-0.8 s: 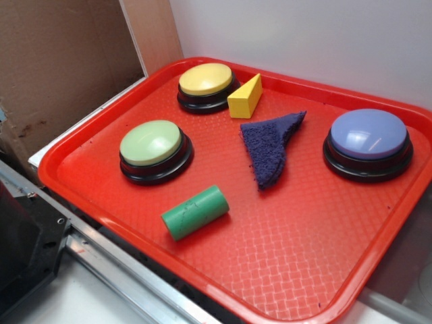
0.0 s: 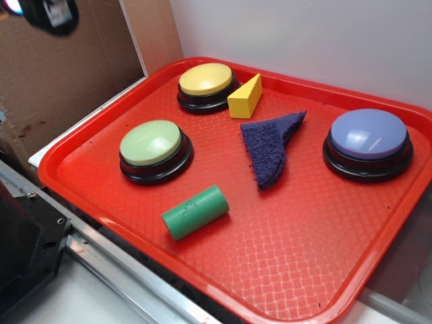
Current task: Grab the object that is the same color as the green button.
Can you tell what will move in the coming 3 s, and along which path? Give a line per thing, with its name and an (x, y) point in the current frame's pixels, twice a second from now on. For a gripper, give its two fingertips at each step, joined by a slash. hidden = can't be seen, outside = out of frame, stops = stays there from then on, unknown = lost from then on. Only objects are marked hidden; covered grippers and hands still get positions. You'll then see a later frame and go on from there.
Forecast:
green cylinder: (195, 213) (195, 213) (195, 213) (195, 213) (193, 212) (166, 157) (139, 103)
robot's right gripper: (27, 13)/(61, 27) (108, 83)/(138, 107) (151, 149)/(176, 179) (170, 192)/(192, 227) (171, 216)/(189, 248) (156, 181)/(172, 205) (61, 67)/(82, 78)

